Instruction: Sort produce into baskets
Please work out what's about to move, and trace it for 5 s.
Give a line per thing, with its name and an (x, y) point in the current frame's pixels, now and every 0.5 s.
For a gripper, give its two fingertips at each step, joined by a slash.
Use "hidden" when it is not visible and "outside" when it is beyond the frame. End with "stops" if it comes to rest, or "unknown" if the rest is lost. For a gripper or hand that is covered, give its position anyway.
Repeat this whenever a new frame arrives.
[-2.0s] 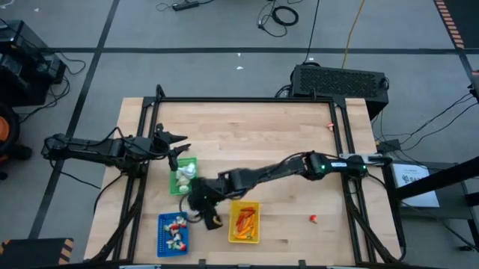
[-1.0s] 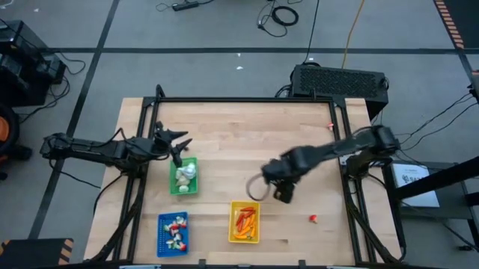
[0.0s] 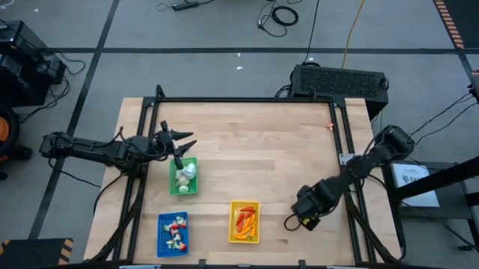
red-capped toy mushroom: hidden hidden hidden hidden hidden (239, 193) (212, 199) (182, 215) (172, 223) stops
robot's right gripper: (317, 220)/(326, 209) (310, 222)/(320, 212) (310, 224)/(318, 215) (312, 220)/(316, 216) (289, 216)/(291, 212) (245, 196)/(246, 190) (210, 202)/(209, 197) (177, 219)/(176, 213) (168, 230)/(166, 225) (168, 230)/(165, 222) (170, 217)/(167, 209)

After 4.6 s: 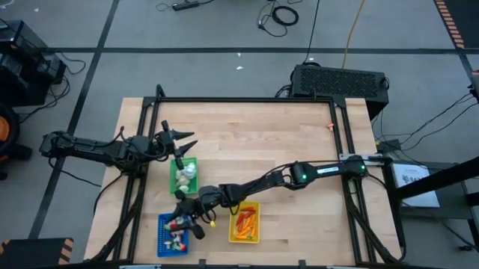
robot's left gripper: (195, 134)/(197, 141) (194, 134)/(197, 141) (183, 118)/(188, 123) (179, 122)/(185, 126) (184, 136)/(188, 140) (185, 142)/(189, 146) (184, 144)/(188, 149) (187, 141)/(191, 147) (181, 144)/(187, 154) (182, 145)/(187, 154) (184, 146)/(186, 150)
robot's right gripper: (168, 231)/(165, 222) (175, 211)/(172, 203) (200, 178)/(197, 171) (211, 161)/(207, 154) (229, 148)/(227, 141) (240, 145)/(239, 138) stops

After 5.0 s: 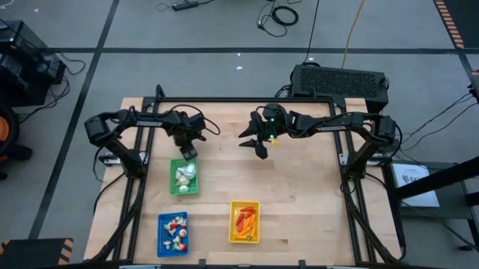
brown-capped toy mushroom: hidden hidden (221, 150) (222, 152) (225, 154) (224, 154) (222, 160) (208, 191) (180, 228) (175, 239) (175, 238)
robot's left gripper: (184, 146)/(186, 150) (200, 138)/(201, 141) (219, 149)/(219, 152) (225, 153)/(224, 157) (226, 156)/(225, 159) (227, 154)/(226, 159) (218, 146)/(216, 157) (190, 132)/(193, 143) (177, 126)/(181, 138) stops
robot's right gripper: (239, 145)/(238, 137) (237, 146)/(236, 139) (229, 157)/(226, 149) (228, 154)/(225, 146) (227, 155)/(225, 149) (227, 152)/(227, 152) (227, 153)/(227, 153) (211, 188)/(211, 188) (178, 228)/(178, 228) (174, 238)/(173, 238) (175, 235)/(173, 230)

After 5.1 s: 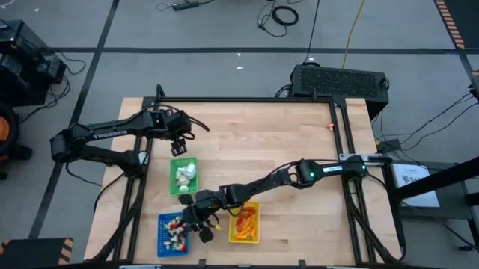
robot's left gripper: (179, 128)/(183, 139) (181, 125)/(185, 136) (178, 123)/(183, 134) (191, 115)/(196, 125) (200, 114)/(205, 125) (202, 117)/(205, 128) (202, 118)/(205, 129) (201, 120)/(205, 131) (201, 120)/(205, 131) stops
robot's right gripper: (177, 232)/(174, 228) (218, 191)/(216, 187) (258, 154)/(258, 151) (294, 132)/(295, 129) (316, 127)/(320, 122) (324, 131)/(327, 122) (331, 130)/(331, 120) (332, 127)/(331, 121) (324, 123)/(324, 122) (289, 144)/(289, 143) (230, 181)/(230, 181)

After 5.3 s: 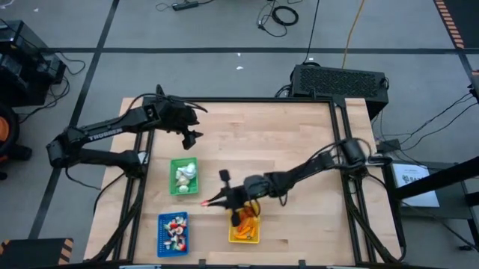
pink-capped toy mushroom: (205, 203) (173, 222) (173, 232) stops
robot's left gripper: (199, 124)/(203, 135) (188, 118)/(192, 128) (181, 119)/(185, 130) (180, 121)/(184, 132) (180, 120)/(184, 131) (182, 114)/(186, 125) (194, 107)/(197, 118) (202, 126)/(202, 140) (195, 139)/(194, 153) (195, 144)/(195, 157) (191, 143)/(192, 155)
robot's right gripper: (207, 201)/(207, 201) (175, 220)/(175, 220) (174, 231)/(174, 231) (175, 229)/(174, 224) (179, 216)/(178, 209) (196, 195)/(195, 189) (223, 161)/(222, 154) (245, 142)/(245, 136) (267, 130)/(267, 129) (282, 137)/(282, 137) (289, 144)/(289, 144)

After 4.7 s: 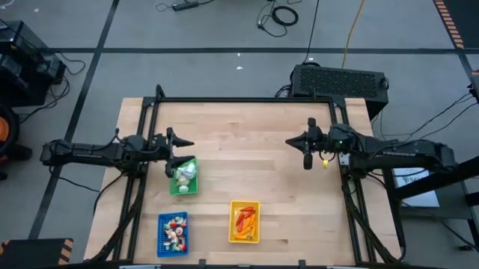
robot's left gripper: (195, 144)/(195, 157) (188, 142)/(189, 153) (181, 132)/(185, 142) stops
robot's right gripper: (285, 141)/(285, 141) (292, 145)/(292, 145) (295, 147)/(295, 147) stops

